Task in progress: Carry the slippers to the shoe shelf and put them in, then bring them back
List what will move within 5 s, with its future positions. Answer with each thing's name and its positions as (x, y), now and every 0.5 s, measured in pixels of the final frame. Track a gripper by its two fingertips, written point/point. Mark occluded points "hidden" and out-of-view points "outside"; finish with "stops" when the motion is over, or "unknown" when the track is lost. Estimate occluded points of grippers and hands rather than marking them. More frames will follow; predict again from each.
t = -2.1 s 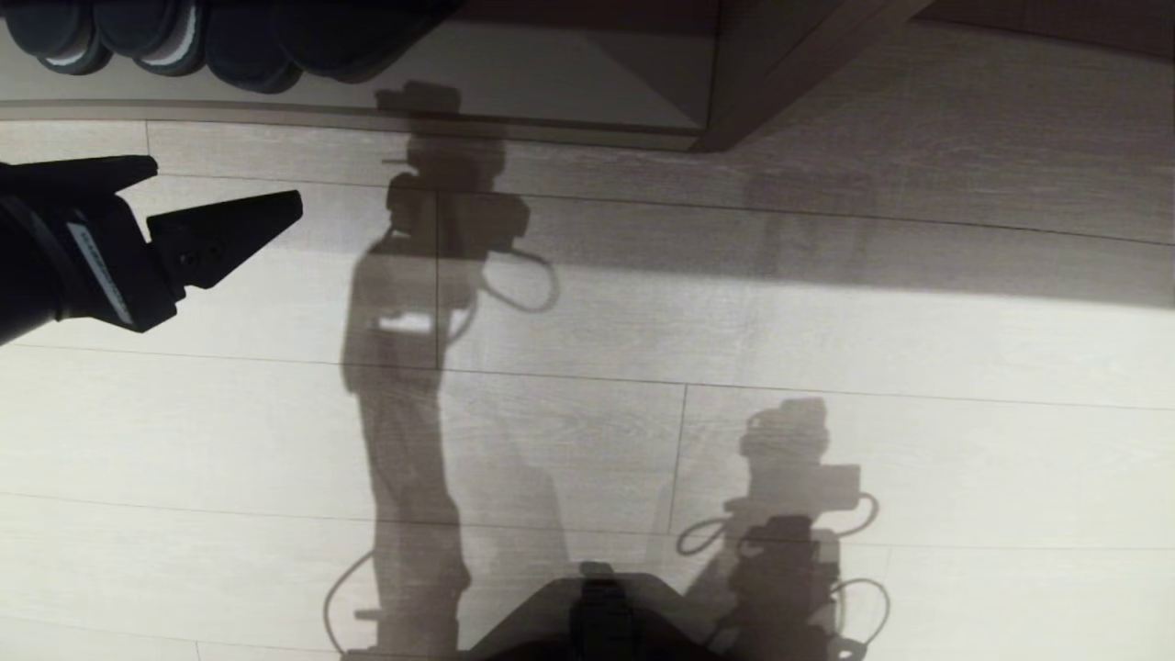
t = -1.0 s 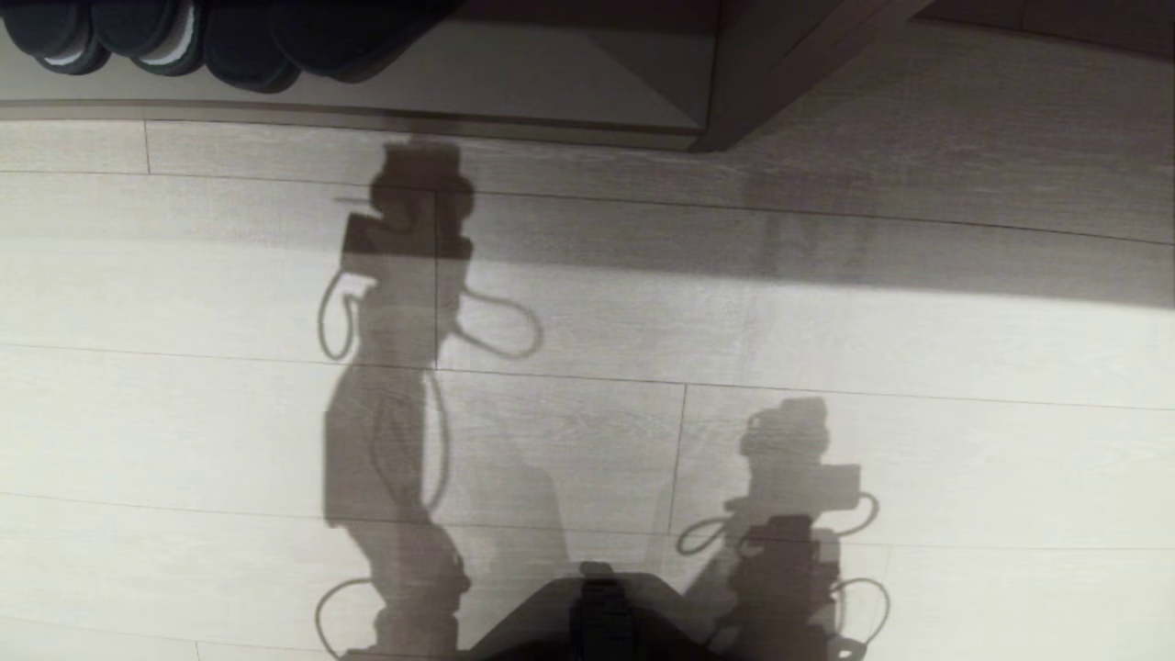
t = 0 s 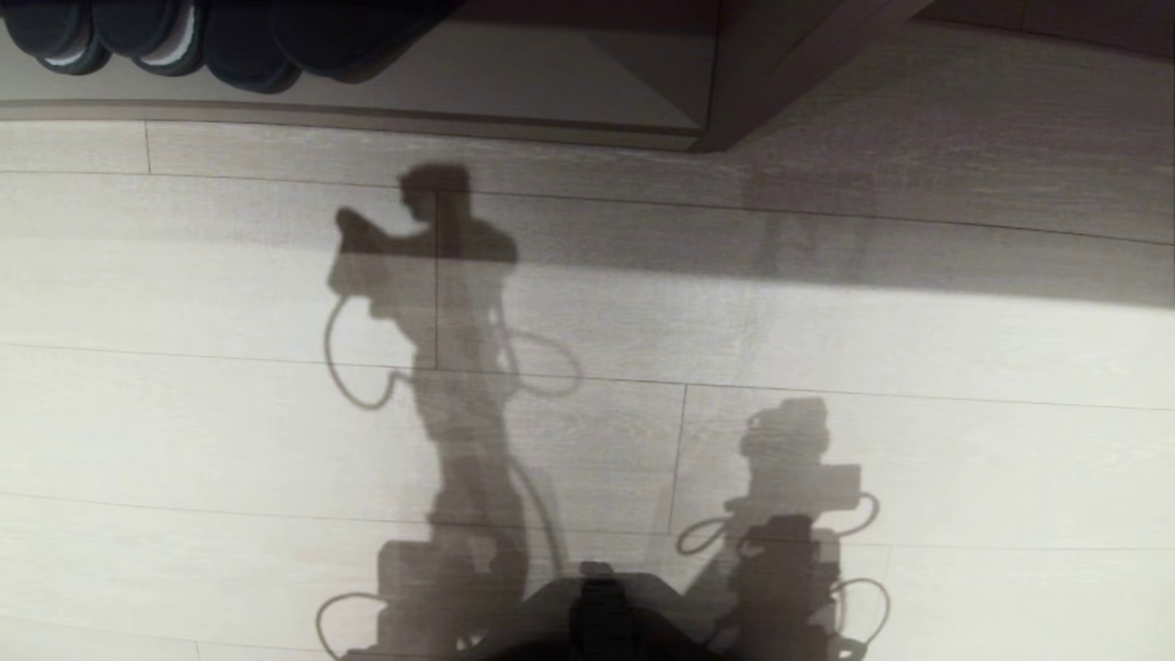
dark fabric slipper: (252, 40) (252, 40) (252, 40) (252, 40) (294, 40) (339, 39) (384, 39) (497, 39) (610, 39) (723, 39) (804, 39)
dark fabric slipper: (358, 31) (358, 31) (358, 31) (358, 31) (404, 31) (452, 31) (501, 31) (613, 31) (725, 31) (839, 31) (918, 31)

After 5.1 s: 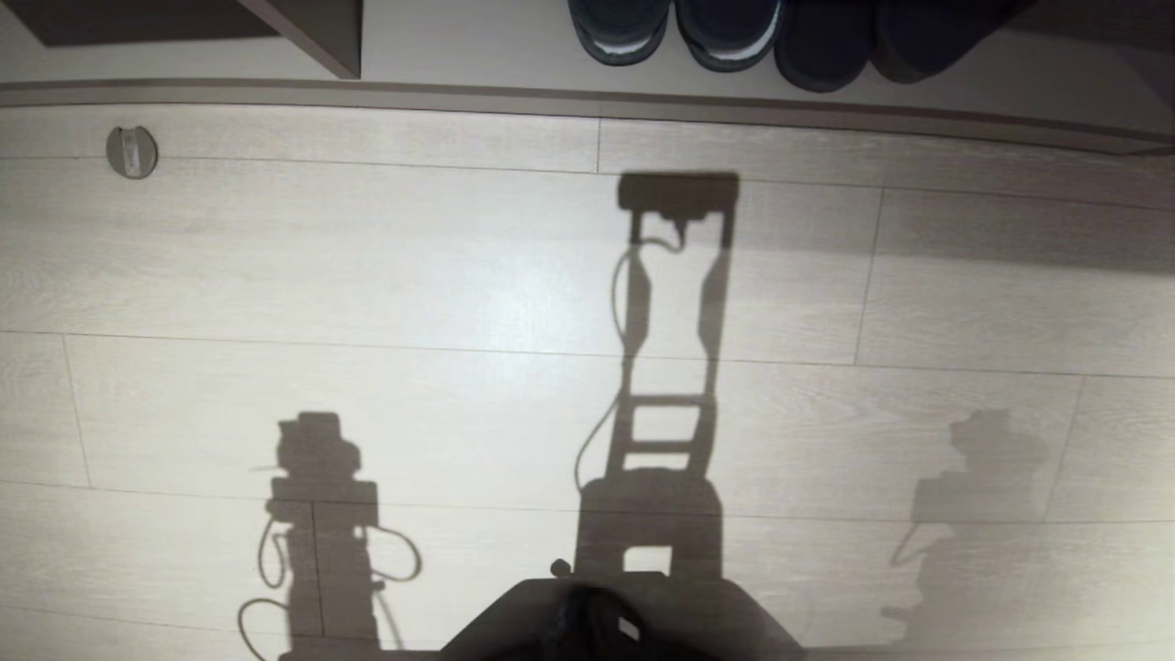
robot's right gripper: outside outside outside outside (1045, 193)/(1089, 187) (981, 55)/(1074, 43) outside outside outside outside outside

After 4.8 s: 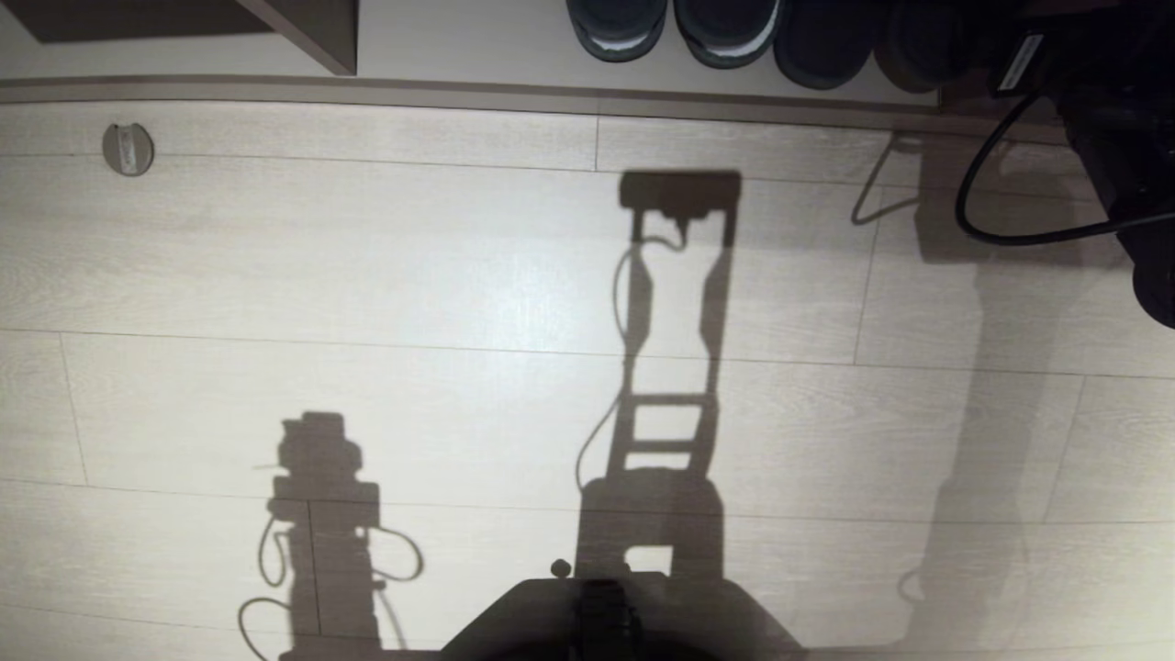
dark fabric slipper: (942, 37) (942, 37) (942, 37) (945, 37) (946, 37) (946, 37) (956, 41) (964, 45) stops
robot's right gripper: outside (997, 2)/outside outside outside outside outside outside outside outside outside outside

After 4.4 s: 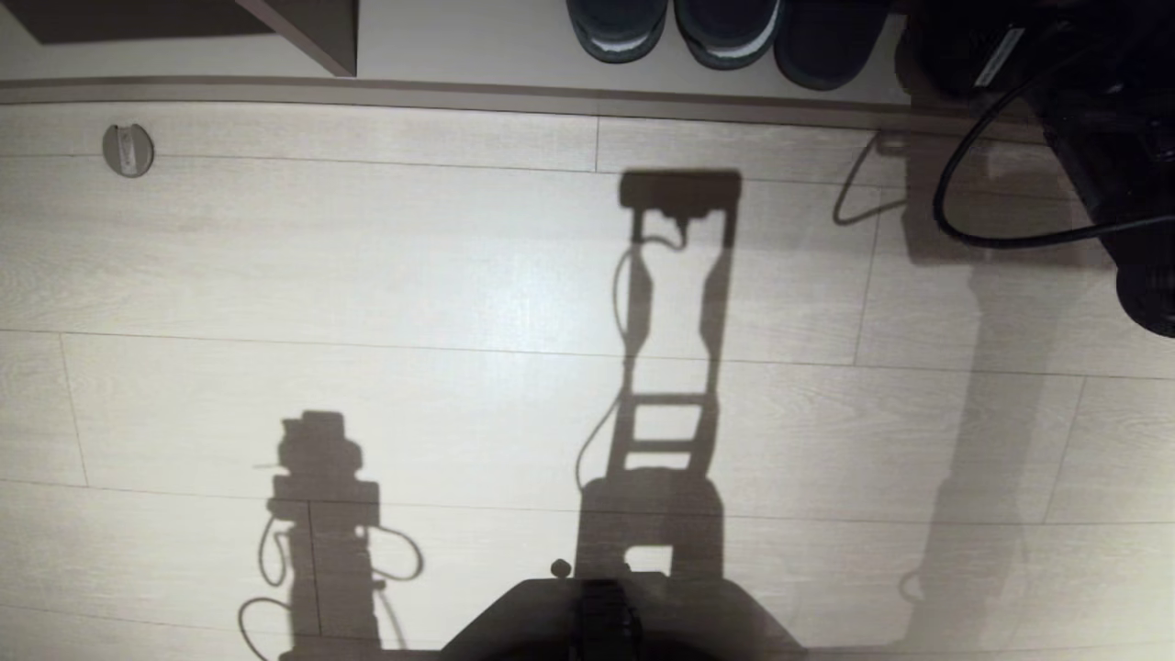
dark fabric slipper: (830, 39) (830, 39) (830, 39) (830, 39) (830, 39) (851, 39) (890, 46) (897, 62) (951, 100) (1020, 154) (1091, 245)
dark fabric slipper: (969, 46) (967, 45) (965, 43) (964, 42) (964, 42) (971, 42) (999, 50) (1020, 68) (1081, 96) (1151, 128) hidden
robot's right gripper: outside outside outside outside outside outside outside outside (1024, 3)/(1028, 2) (1100, 88)/(1105, 87) outside

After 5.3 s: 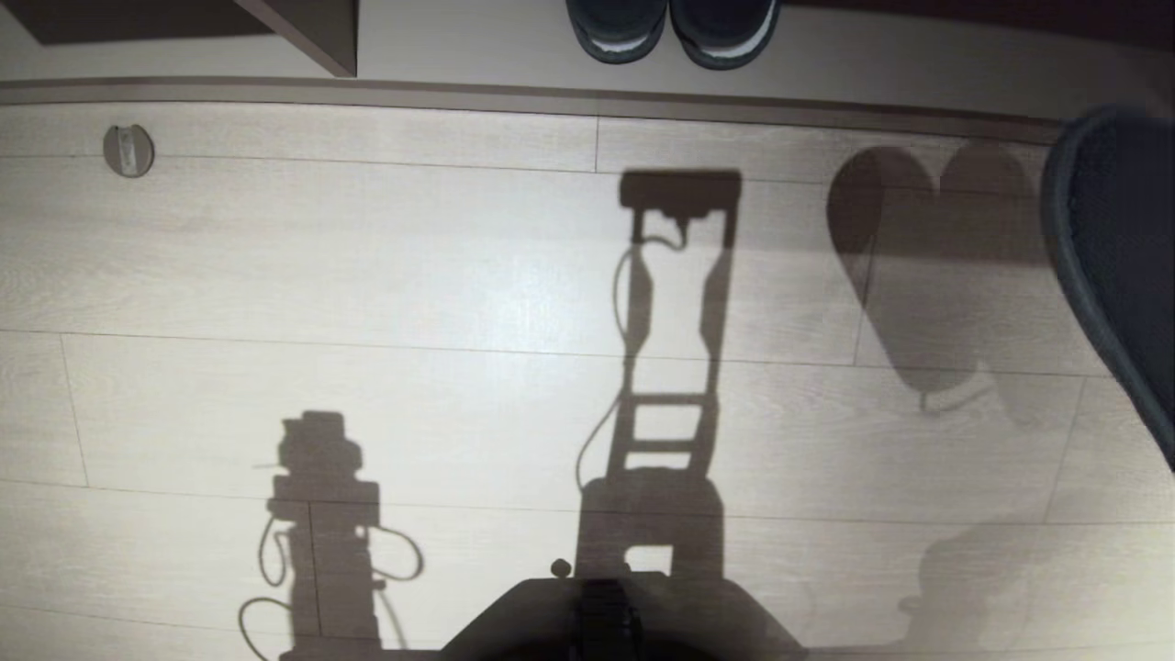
dark fabric slipper: (1135, 285) (1164, 336) (1096, 527) (1041, 602) stops
dark fabric slipper: hidden hidden (1149, 503) (1129, 559) (1127, 564) stops

